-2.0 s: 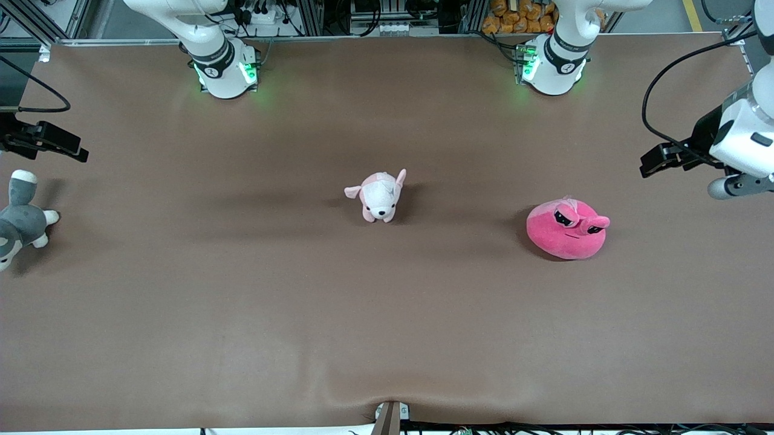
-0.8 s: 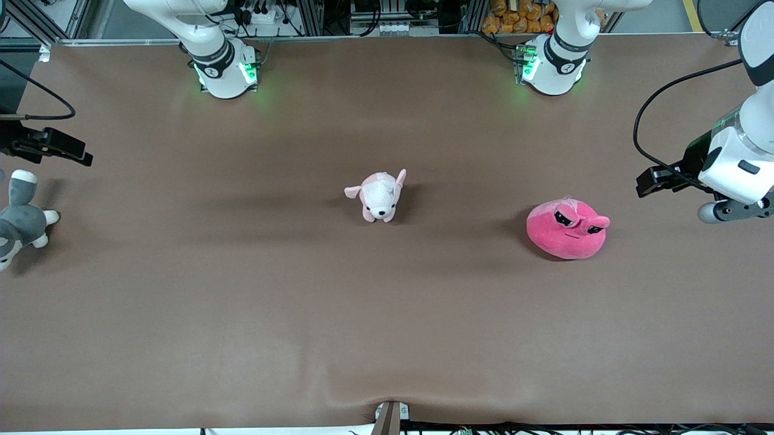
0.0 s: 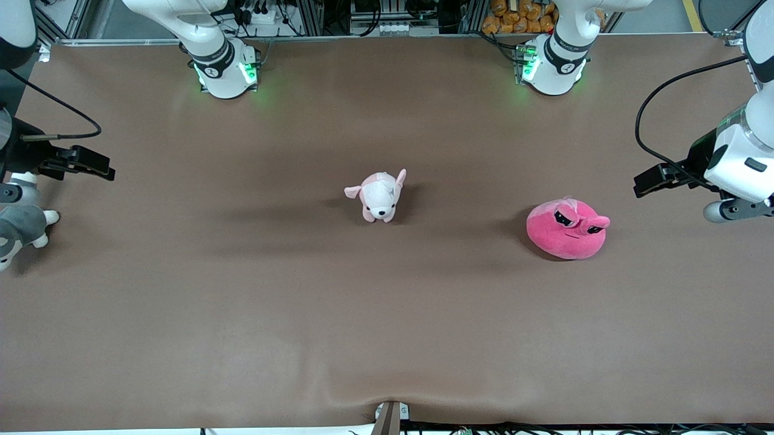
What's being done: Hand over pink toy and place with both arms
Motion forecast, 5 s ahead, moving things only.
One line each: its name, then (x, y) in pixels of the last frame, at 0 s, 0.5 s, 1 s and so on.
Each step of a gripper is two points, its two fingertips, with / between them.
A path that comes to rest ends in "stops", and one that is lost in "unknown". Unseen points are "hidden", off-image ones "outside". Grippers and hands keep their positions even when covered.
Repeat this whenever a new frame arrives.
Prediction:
bright pink plush toy: (566, 230) (566, 230) (566, 230) (566, 230) (566, 230) (566, 230) (566, 230) (565, 230) (562, 227) (545, 216) (493, 193)
robot's left gripper: (641, 195)/(690, 186) (648, 195)/(698, 187) (661, 197)/(708, 187) (629, 215)/(655, 187) (606, 233)/(612, 197) (595, 235)/(597, 200) (590, 237)/(591, 210) (589, 229)/(590, 223) (586, 216)/(587, 212) (564, 200)/(566, 196) (504, 176)/(505, 171)
robot's right gripper: (65, 176)/(112, 176) (73, 149)/(116, 149) (69, 150)/(111, 150) (102, 163)/(145, 160) (102, 175)/(145, 171) (103, 172)/(146, 167) (105, 172)/(147, 166) (83, 192)/(129, 188) (81, 190)/(127, 186) (104, 191)/(147, 184) (188, 193)/(229, 169)

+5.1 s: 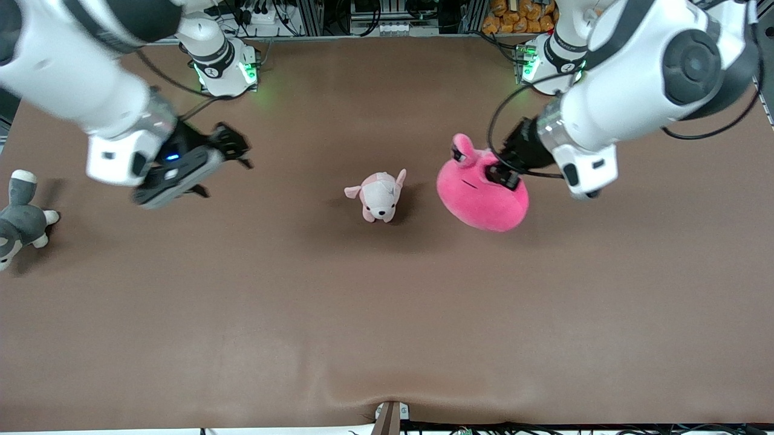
bright pink plush toy: (481, 188) (424, 179) (400, 176) (401, 177) (402, 178) (387, 183) (348, 197) (300, 215) (253, 227) (212, 220) (174, 215)
robot's left gripper: (491, 169)/(493, 165) (436, 158)/(436, 153) (409, 152)/(408, 147) (407, 152)/(407, 147) (407, 152)/(406, 146) (406, 153)/(406, 144) (423, 177)/(419, 136) (503, 217)/(504, 171) (579, 217)/(596, 180) (623, 202)/(665, 184) (674, 190)/(724, 184)
robot's right gripper: (209, 192)/(248, 166) (308, 176)/(343, 141) (354, 143)/(388, 109) (354, 158)/(389, 125) (366, 163)/(386, 144) (371, 158)/(377, 153) (343, 169)/(348, 165) (298, 186)/(303, 183) (239, 212)/(245, 210) (177, 220)/(181, 218) (145, 205)/(149, 203)

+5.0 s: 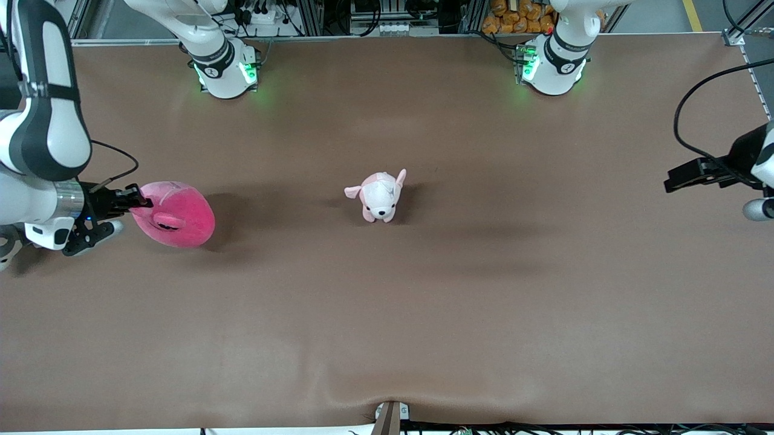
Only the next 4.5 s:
robot's left gripper: (671, 190)/(721, 184) (675, 182)/(726, 176) (661, 178)/(711, 169) (640, 177)/(689, 166) (644, 176)/(693, 166) (645, 176)/(694, 165) (646, 169)/(698, 162) (649, 142)/(704, 137) stops
robot's right gripper: (146, 205)/(150, 203) (150, 220)/(157, 212) (122, 235)/(146, 211) (120, 214)/(151, 203) (100, 194)/(136, 188) (100, 182)/(138, 185) (66, 162)/(109, 166) (46, 125)/(91, 130) (41, 127)/(89, 129) (41, 134)/(89, 136)

